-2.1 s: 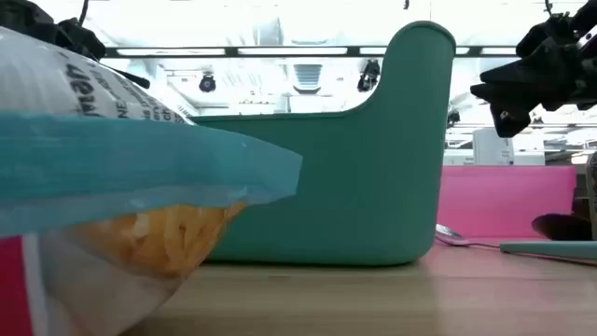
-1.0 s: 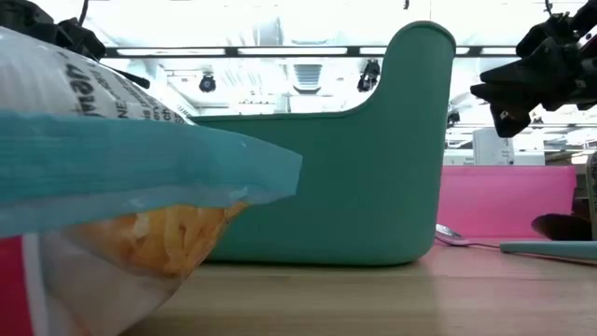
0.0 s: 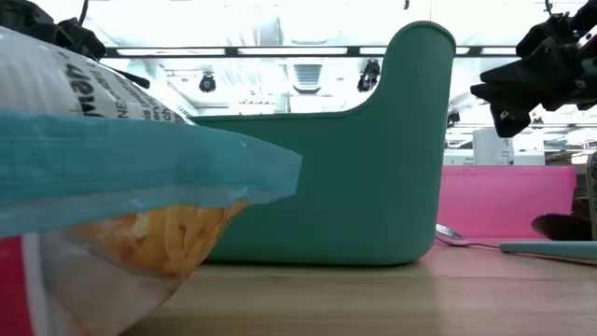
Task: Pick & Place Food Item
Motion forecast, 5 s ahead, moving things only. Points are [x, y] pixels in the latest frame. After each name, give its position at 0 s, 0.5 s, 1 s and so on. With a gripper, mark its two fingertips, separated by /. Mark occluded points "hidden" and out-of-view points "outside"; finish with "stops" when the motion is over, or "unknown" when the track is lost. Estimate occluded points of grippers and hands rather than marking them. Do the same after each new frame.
robot's left gripper: [176, 102]/[166, 88] [176, 102]/[166, 88] [176, 102]/[166, 88] [176, 78]/[165, 47] [173, 66]/[173, 37] [188, 81]/[205, 63] [173, 130]/[198, 116] [160, 154]/[192, 146] [163, 186]/[193, 176] [166, 197]/[195, 184] [168, 200]/[196, 187]

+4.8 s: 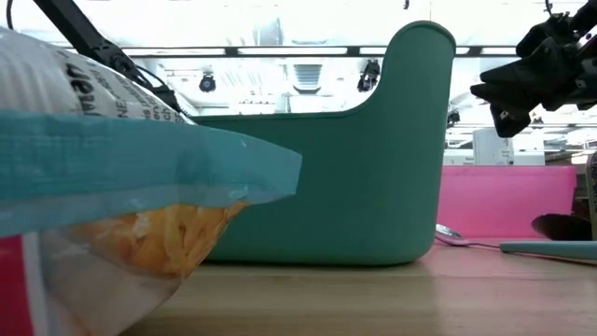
red-edged clear snack packet: hidden hidden hidden hidden hidden hidden [221, 127] [233, 118] hidden hidden hidden
robot's left gripper: [166, 199]/[194, 186] [169, 201]/[196, 186] [178, 196]/[189, 190] [184, 193]/[185, 192] [192, 177]/[192, 177] [197, 136]/[197, 136] [220, 106]/[220, 106] [232, 94]/[232, 94] [235, 139]/[235, 139] [230, 173]/[232, 171] [229, 160]/[244, 142]

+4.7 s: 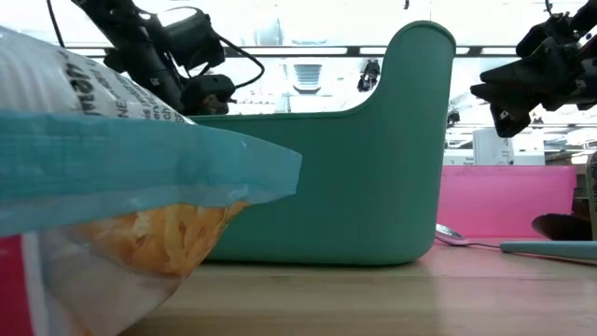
robot's left gripper: [227, 175]/[235, 168] [230, 141]/[246, 118] [232, 128]/[253, 99] [245, 138]/[271, 113] [260, 164]/[287, 147] [269, 180]/[294, 165] [273, 195]/[298, 179] [275, 196]/[295, 183] [279, 193]/[290, 187] [281, 190]/[288, 186] [283, 188]/[287, 187]

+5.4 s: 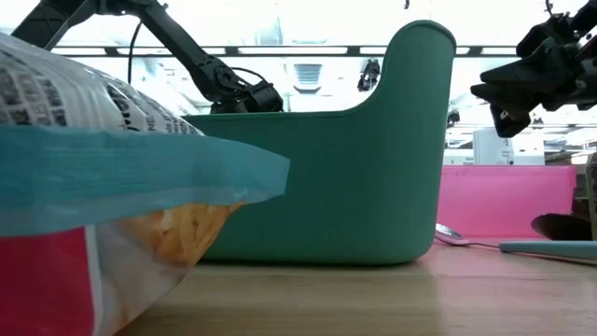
robot's left gripper: [287, 186]/[287, 186] [289, 150]/[290, 150] [287, 87]/[287, 86] [297, 61]/[298, 61] [291, 96]/[291, 96] [280, 141]/[280, 141] [276, 148]/[280, 143] [274, 131]/[288, 107] [252, 122]/[270, 93] [172, 120]/[199, 91] [106, 127]/[134, 100]

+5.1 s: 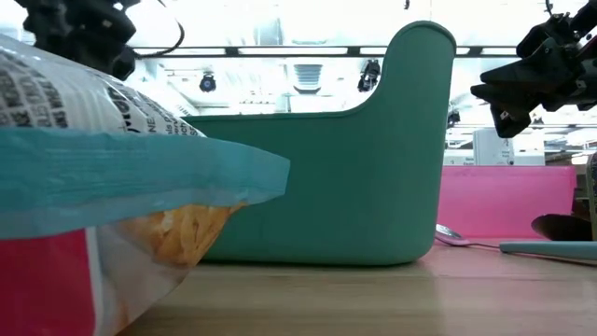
yellow and white snack packet: hidden hidden hidden hidden hidden hidden hidden hidden hidden [199, 84] [262, 84]
robot's left gripper: [98, 134]/[125, 108] [69, 186]/[100, 156] [61, 203]/[95, 176] [62, 218]/[91, 200] [74, 214]/[90, 205] [89, 209]/[89, 209] [89, 201]/[90, 201] [105, 150]/[105, 150] [156, 98]/[156, 98] [214, 38]/[214, 38] [271, 50]/[271, 50]

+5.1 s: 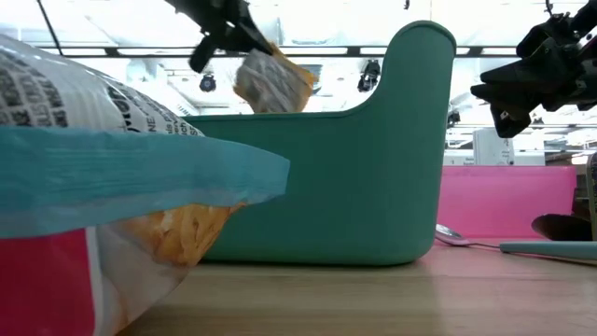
yellow and white snack packet: [274, 84] [306, 116] [306, 142] hidden hidden hidden hidden hidden hidden hidden hidden
robot's left gripper: [283, 54]/[283, 54] [324, 82]/[324, 82] [330, 127]/[331, 127] [321, 133]/[334, 121] [308, 98]/[327, 75] [303, 129]/[326, 102] [324, 162]/[348, 136] [328, 168]/[350, 142] [305, 112]/[326, 88] [267, 89]/[290, 67] [244, 84]/[272, 59]

